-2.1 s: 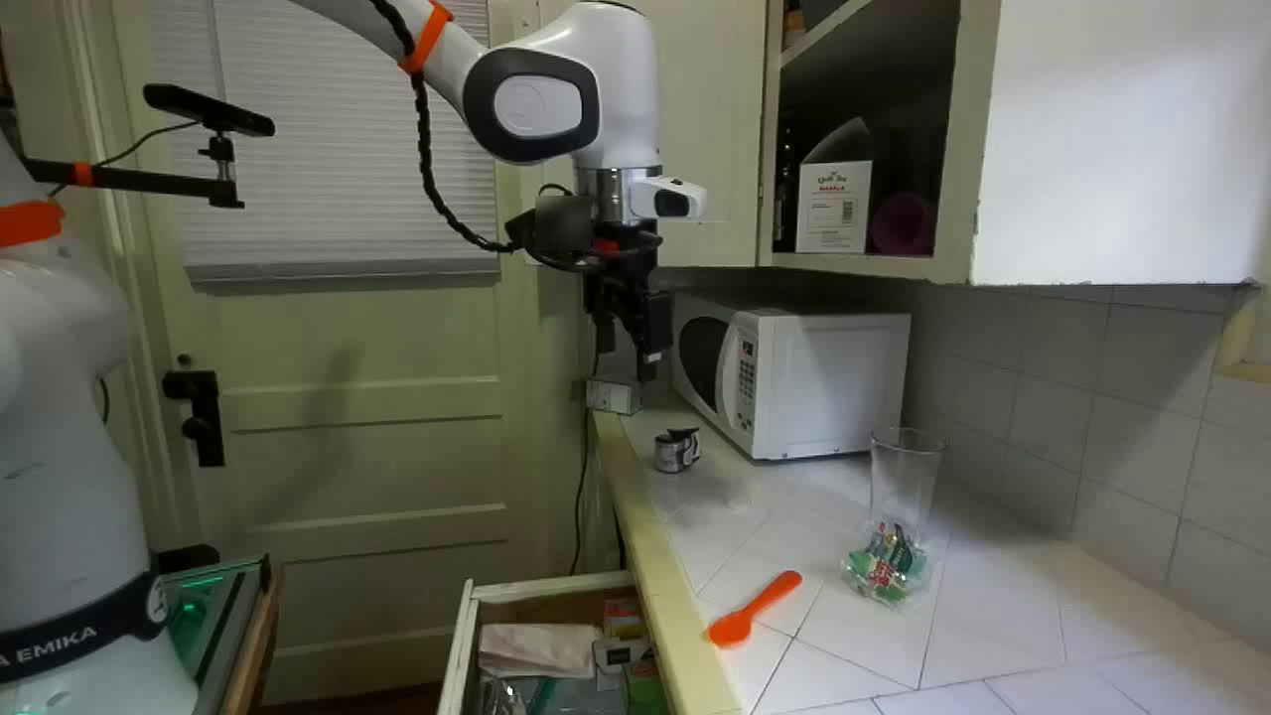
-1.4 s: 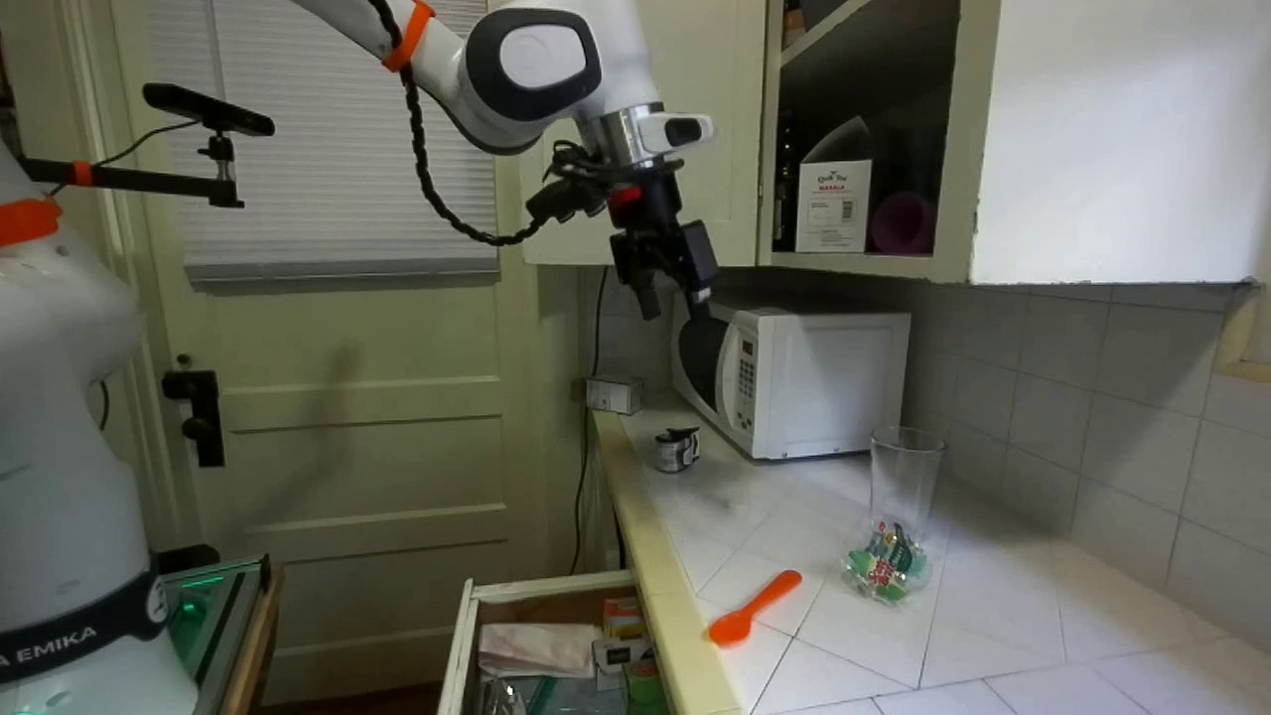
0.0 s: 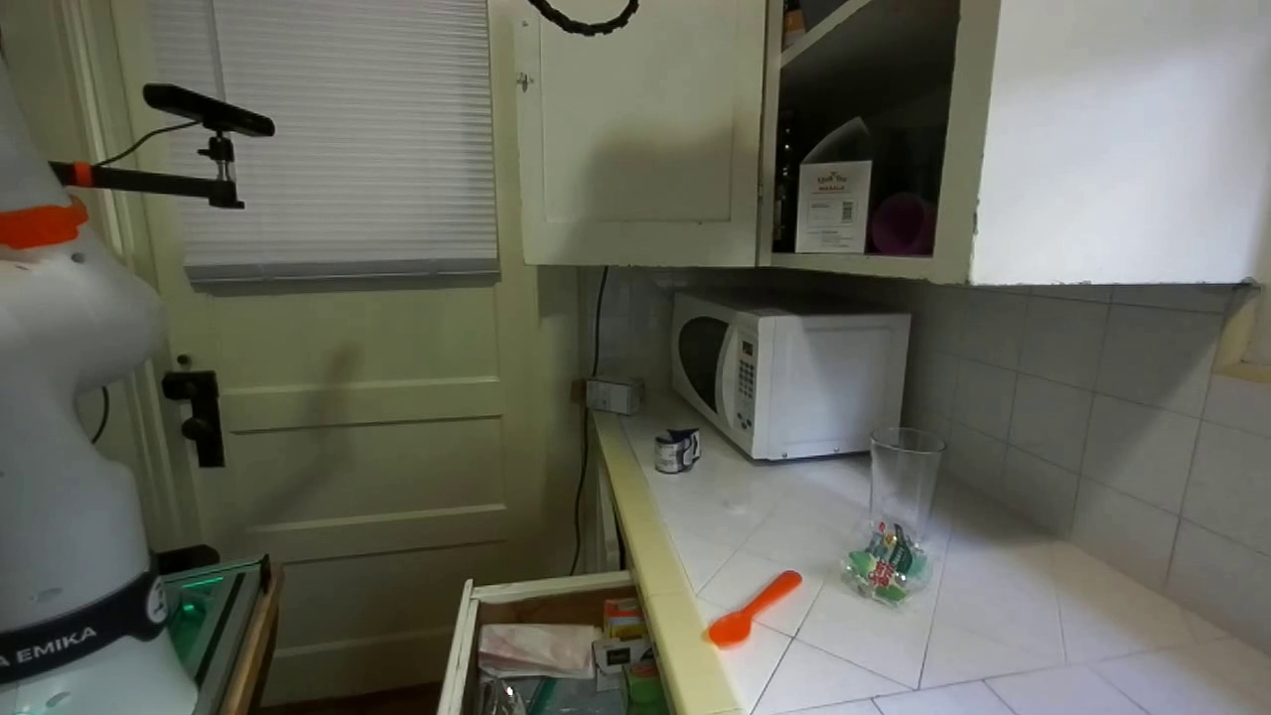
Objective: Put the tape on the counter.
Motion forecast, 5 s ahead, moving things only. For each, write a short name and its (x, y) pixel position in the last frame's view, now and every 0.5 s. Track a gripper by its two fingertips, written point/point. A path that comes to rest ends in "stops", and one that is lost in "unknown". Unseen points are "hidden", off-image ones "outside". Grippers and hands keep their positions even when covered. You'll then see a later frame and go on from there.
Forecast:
gripper: outside outside outside outside outside outside outside outside outside outside (757, 23)/(748, 34)

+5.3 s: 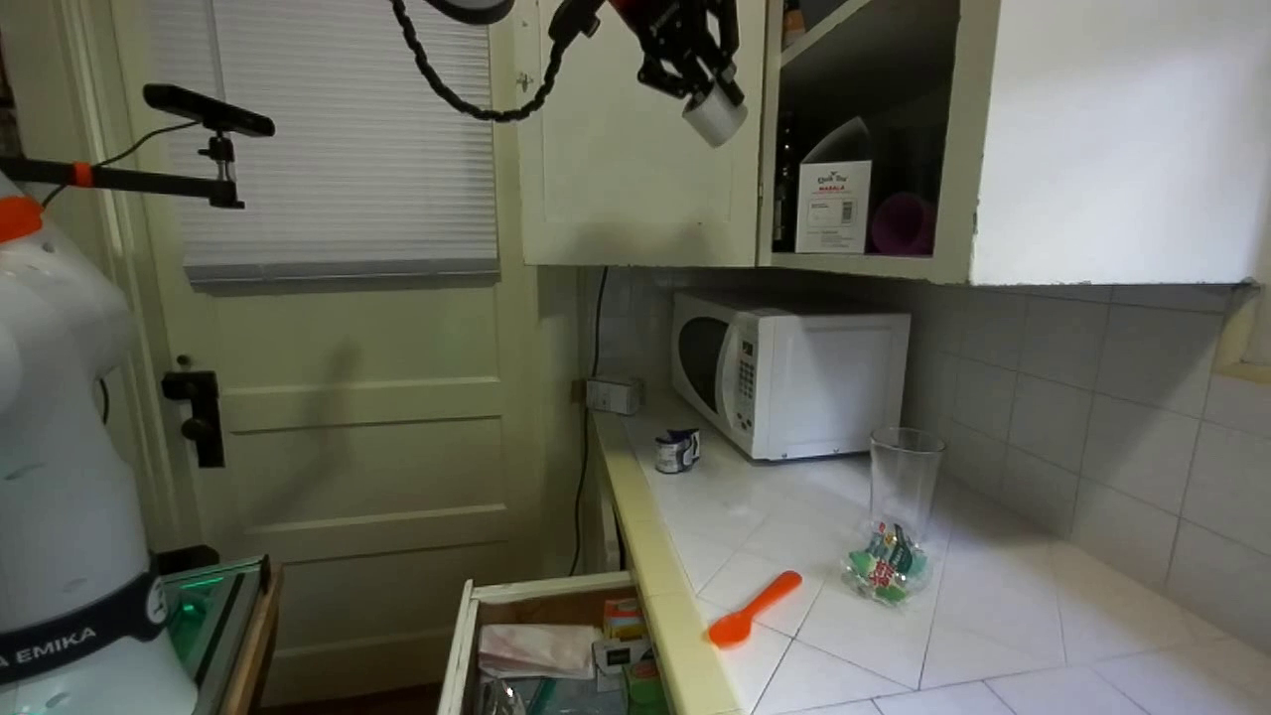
white tape roll: (715, 115) (696, 325) (657, 503) (704, 472) (733, 456) (719, 481) (730, 494) (741, 506) (745, 500) (748, 487) (745, 489)
gripper: (741, 108)/(730, 117) (722, 332)/(710, 334) (664, 513)/(657, 509) (733, 473)/(729, 467) (740, 469)/(735, 463) (728, 497)/(720, 491) (759, 507)/(749, 503) (760, 520)/(749, 515) (765, 514)/(754, 510) (771, 496)/(760, 493) (766, 500)/(755, 497)

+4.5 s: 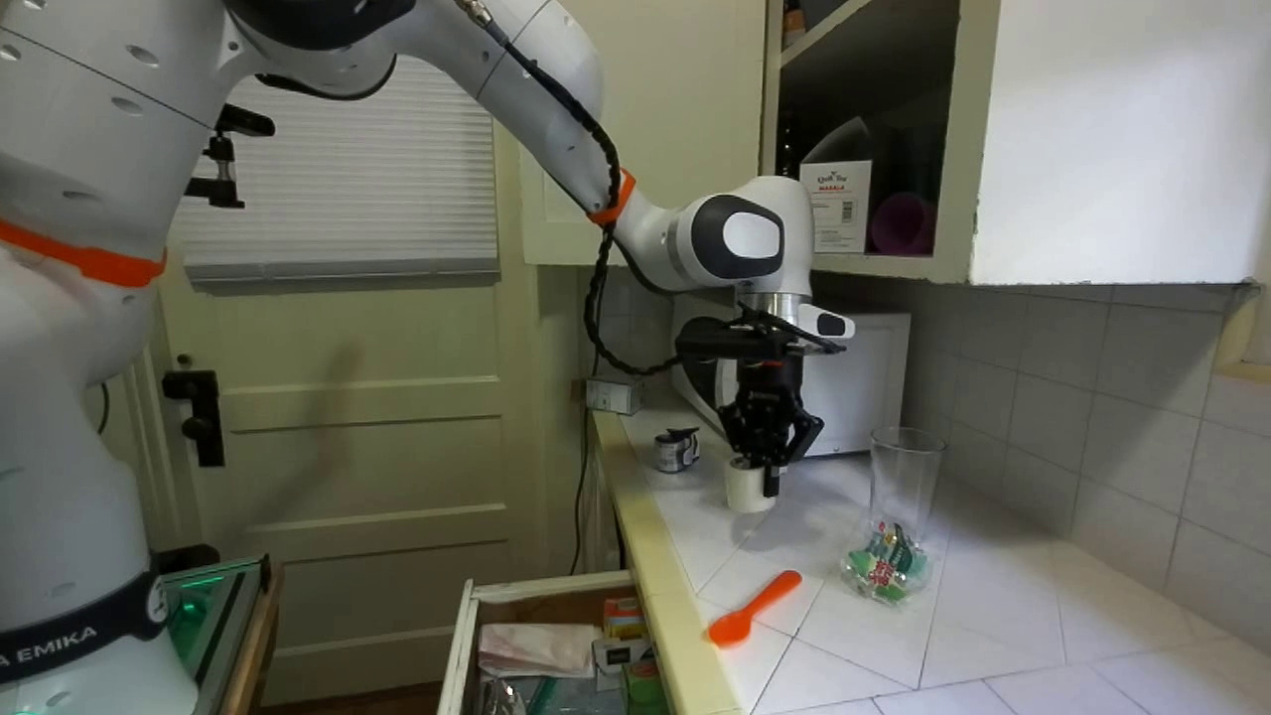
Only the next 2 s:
white tape roll: (749, 487) (745, 488) (752, 503) (760, 519) (762, 529)
gripper: (771, 497)/(760, 494) (766, 500)/(755, 497) (787, 520)/(776, 518) (781, 527)/(771, 525) (801, 530)/(768, 521)

